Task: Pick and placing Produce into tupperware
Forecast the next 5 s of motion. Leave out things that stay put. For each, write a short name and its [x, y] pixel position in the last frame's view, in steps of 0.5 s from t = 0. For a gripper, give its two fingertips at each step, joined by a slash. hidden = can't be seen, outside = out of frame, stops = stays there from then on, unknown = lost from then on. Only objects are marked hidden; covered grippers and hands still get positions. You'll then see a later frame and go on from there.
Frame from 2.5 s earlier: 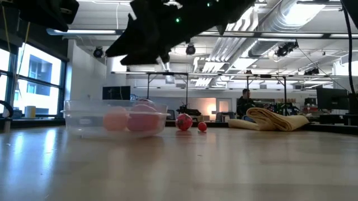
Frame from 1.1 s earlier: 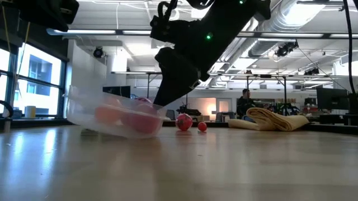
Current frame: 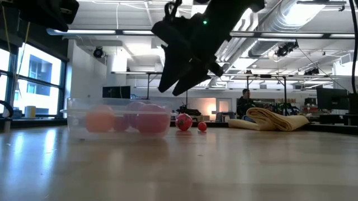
robot's left gripper: [66, 31]/[66, 31] [66, 31]/[66, 31] [66, 31]/[66, 31] [66, 31]/[66, 31] [66, 31]/[66, 31] [66, 31]/[66, 31] [66, 31]/[66, 31] [70, 31]/[70, 31] [94, 4]/[94, 4] outside [100, 34]/[100, 34]
robot's right gripper: [160, 91]/[173, 94] [165, 100]/[178, 107] [167, 101]/[177, 105] [162, 80]/[168, 81] [161, 57]/[162, 58] [184, 35]/[184, 35] [236, 29]/[236, 29] [257, 27]/[257, 27] [250, 31]/[250, 31] [251, 35]/[251, 35] [251, 35]/[251, 35]

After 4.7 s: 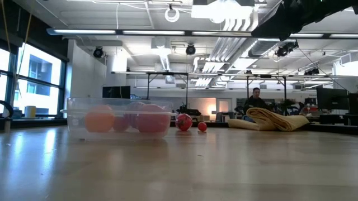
robot's left gripper: outside [96, 44]/[96, 44] [94, 84]/[94, 84] [109, 100]/[109, 100] [101, 101]/[101, 101] [91, 101]/[91, 101] [82, 103]/[99, 103] [74, 110]/[103, 112] [75, 123]/[103, 125] [80, 124]/[98, 124] [80, 123]/[98, 124]

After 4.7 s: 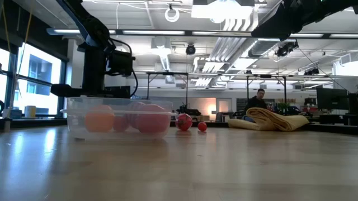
green bell pepper: hidden hidden [101, 101] [103, 80] [104, 69] [101, 92] [103, 98] [107, 117] stops
robot's left gripper: [80, 123]/[98, 124] [83, 120]/[100, 121] [91, 104]/[108, 103] [102, 80]/[119, 79] [94, 72]/[115, 69] [93, 101]/[117, 99] [94, 102]/[121, 99] [95, 95]/[130, 91] [132, 64]/[155, 60] [164, 96]/[189, 87] [169, 102]/[194, 96]

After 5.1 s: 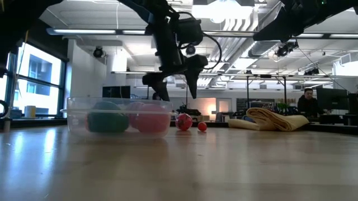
large red strawberry: [183, 122] [183, 122] [183, 122] [183, 122] [183, 122] [183, 122] [183, 122] [184, 111] [173, 87] [160, 67] [130, 64]
robot's left gripper: [169, 104]/[194, 98] [170, 105]/[194, 100] [172, 120]/[197, 116] [170, 125]/[196, 122] [172, 125]/[191, 122] [176, 125]/[188, 123] [176, 125]/[188, 123] [177, 113]/[189, 111] [164, 88]/[176, 88] [153, 66]/[168, 66] [119, 64]/[135, 65]

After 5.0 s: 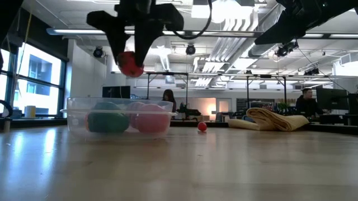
large red strawberry: [130, 64] [122, 88] [119, 100] [118, 103] stops
robot's left gripper: [119, 64]/[135, 65] [112, 89]/[129, 88] [110, 103]/[130, 101] [106, 103]/[135, 101] [137, 65]/[160, 60] [141, 82]/[155, 80] [135, 81]/[130, 83] [145, 82]/[139, 84] [138, 90]/[125, 90] [150, 102]/[131, 103] [151, 112]/[129, 114]

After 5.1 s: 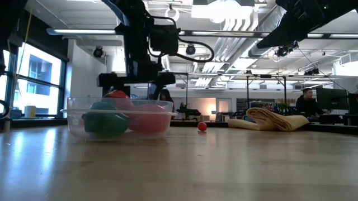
small red strawberry: hidden hidden hidden hidden hidden hidden [144, 98] [145, 82] [150, 81] [156, 86] [152, 98]
robot's left gripper: [150, 113]/[128, 115] [151, 122]/[129, 125] [146, 130]/[123, 131] [140, 130]/[126, 130] [140, 130]/[129, 130] [141, 129]/[130, 130] [147, 108]/[137, 108] [149, 87]/[138, 85] [162, 76]/[147, 76] [162, 93]/[148, 94] [158, 105]/[144, 107]

